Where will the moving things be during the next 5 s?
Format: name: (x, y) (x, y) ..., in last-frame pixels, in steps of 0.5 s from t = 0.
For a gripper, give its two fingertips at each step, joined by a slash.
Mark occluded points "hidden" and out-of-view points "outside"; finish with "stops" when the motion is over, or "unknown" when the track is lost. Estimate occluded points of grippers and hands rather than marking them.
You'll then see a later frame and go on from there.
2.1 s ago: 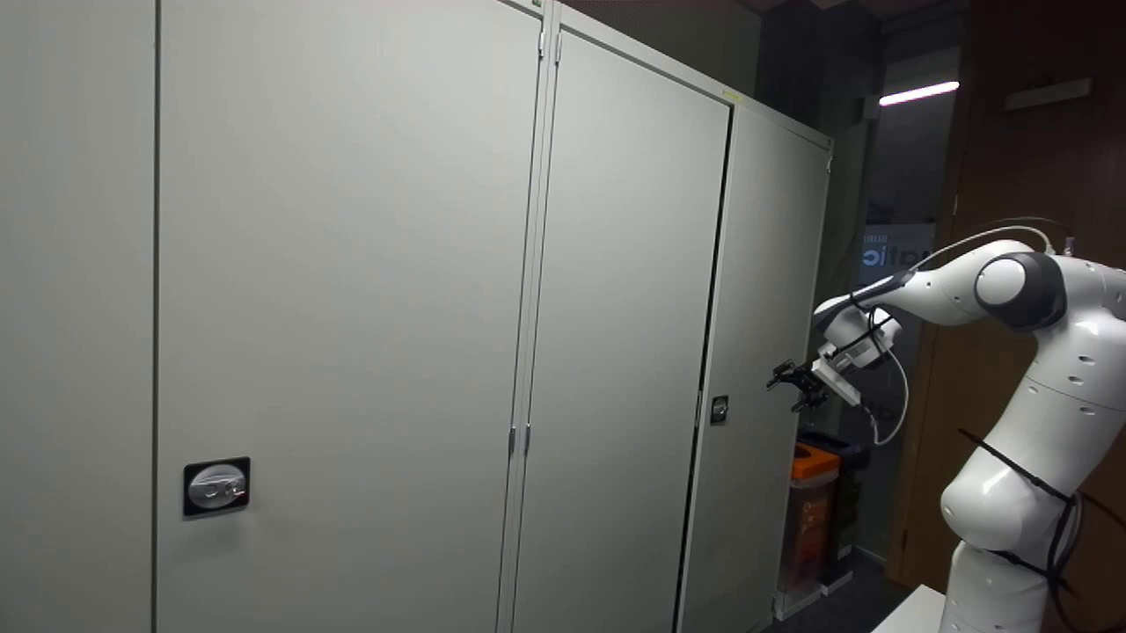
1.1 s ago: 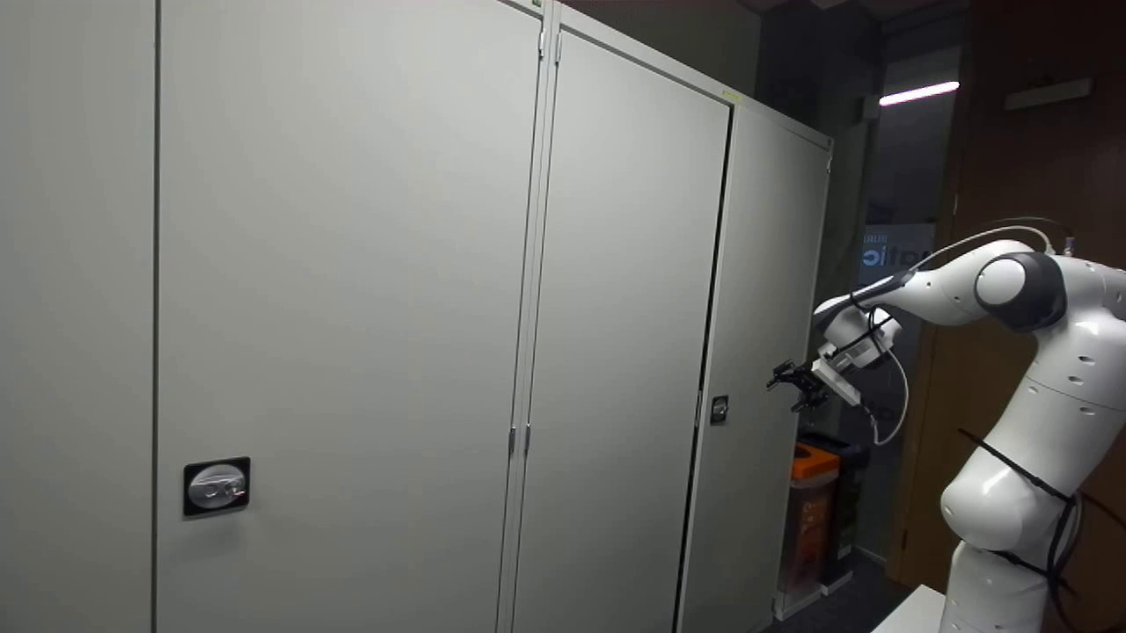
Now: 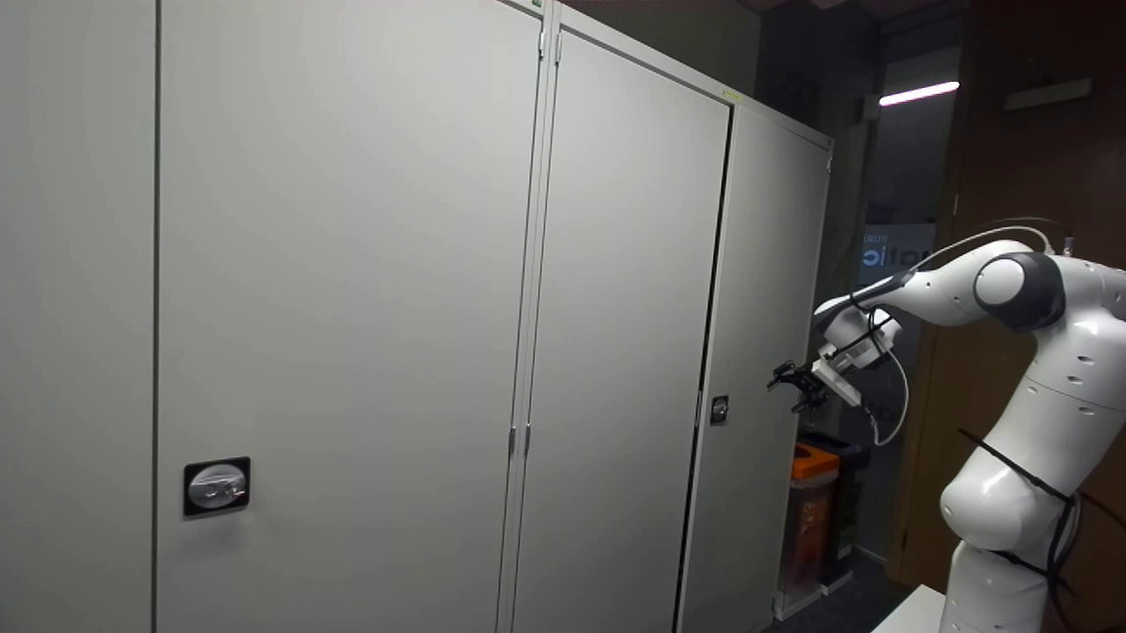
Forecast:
gripper: (792, 410)/(769, 391) (790, 411)/(768, 388) (771, 402)/(752, 379) (770, 406)/(753, 381) (775, 414)/(759, 388) (764, 416)/(751, 390) (761, 417)/(751, 391) (756, 419)/(749, 392) (752, 423)/(747, 397) stops

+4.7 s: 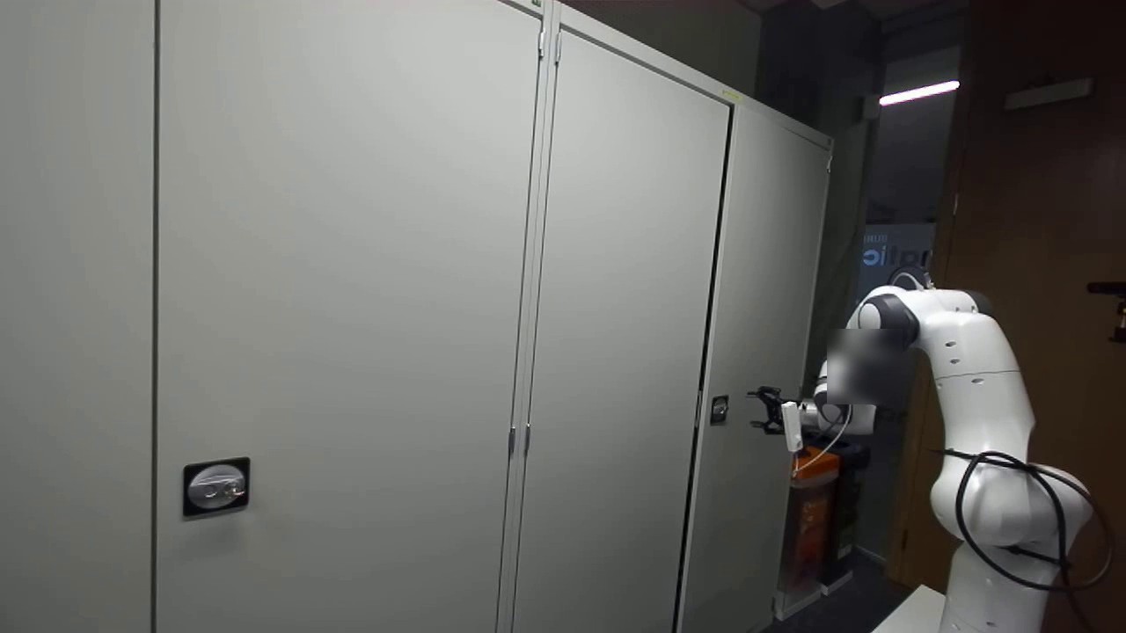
gripper: (750, 423)/(746, 397) (747, 425)/(742, 399) (741, 425)/(736, 400) (737, 424)/(732, 399) (733, 424)/(728, 401) (729, 423)/(725, 403) (727, 422)/(724, 399) (726, 421)/(723, 400) (726, 424)/(723, 403) (724, 423)/(721, 403) (720, 414)/(718, 405)

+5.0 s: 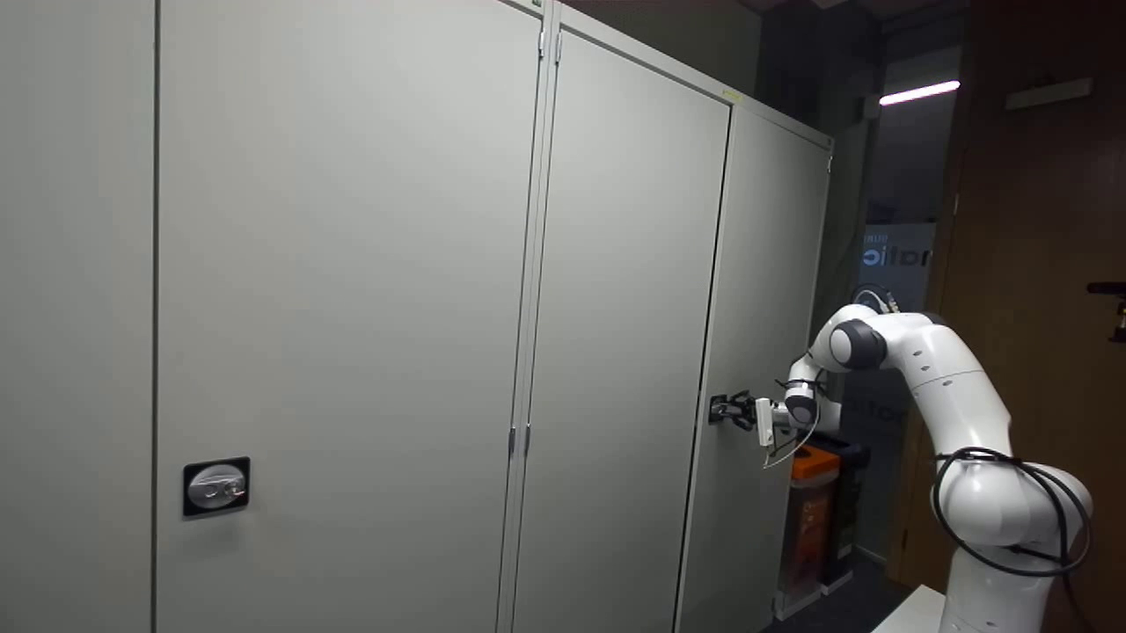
grey metal cabinet door: (755, 387) (755, 387) (756, 387) (759, 387) (764, 387) (768, 389) (770, 389) (773, 389) (776, 390) stops
gripper: (720, 414)/(718, 405) (720, 414)/(718, 405) (721, 414)/(719, 405) (724, 415)/(723, 406) (733, 418)/(732, 409) (740, 420)/(739, 411) (744, 421)/(744, 412) (749, 422)/(749, 413) (756, 424)/(755, 415) (764, 426)/(763, 417) (772, 428)/(771, 419)

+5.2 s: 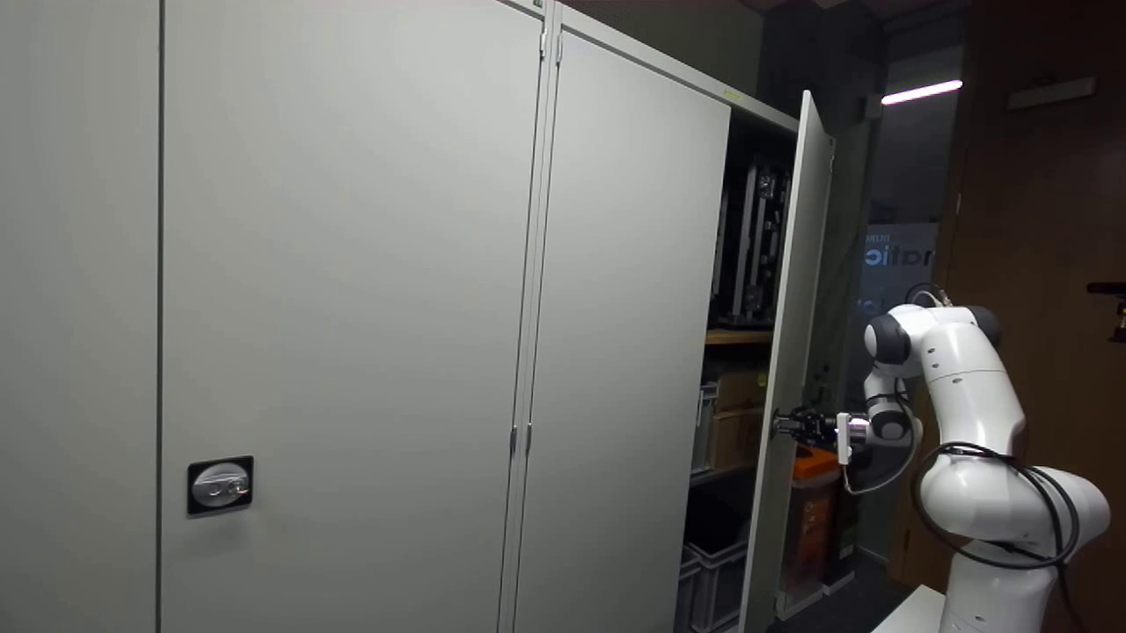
grey metal cabinet door: (786, 390) (791, 392) (793, 392) (796, 392) (799, 392) (804, 392) (807, 393) stops
gripper: (776, 429)/(775, 420) (784, 431)/(783, 421) (789, 432)/(788, 423) (792, 433)/(791, 423) (798, 434)/(798, 424) (806, 436)/(805, 426) (814, 437)/(813, 427) (821, 439)/(820, 428) (826, 439)/(825, 429) (829, 437)/(827, 424) (850, 421)/(845, 393)

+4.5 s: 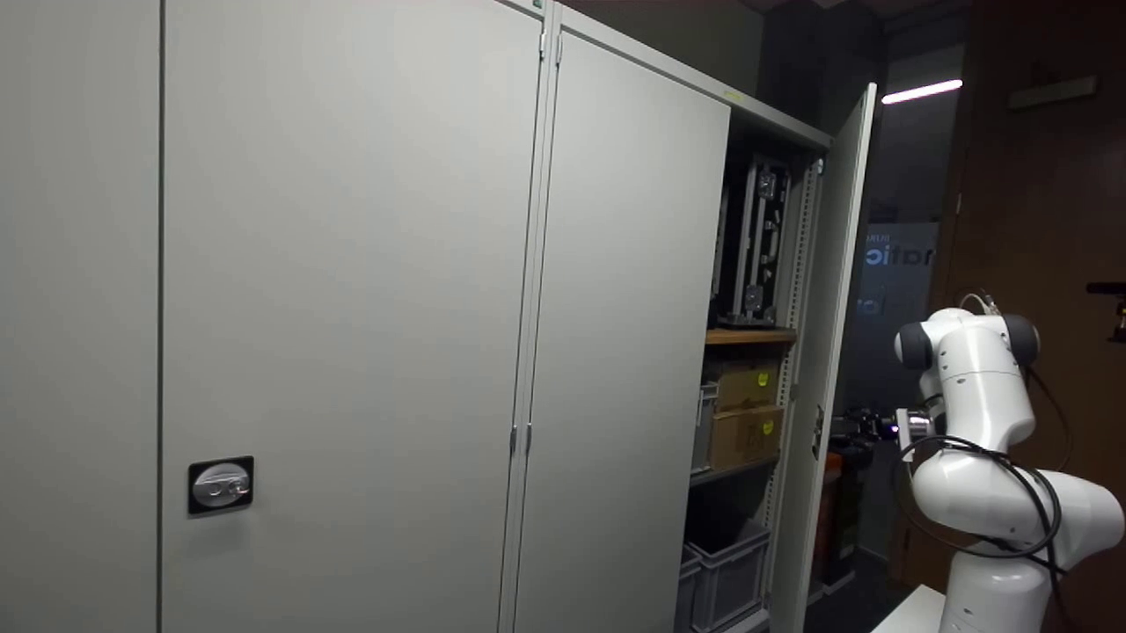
gripper: (830, 436)/(828, 421) (850, 421)/(846, 392) (854, 423)/(847, 395) (864, 430)/(852, 403) (877, 428)/(862, 402) (886, 429)/(871, 404) (886, 429)/(870, 403) (879, 426)/(861, 403) (865, 421)/(846, 401) (858, 416)/(840, 399) (851, 412)/(831, 397)

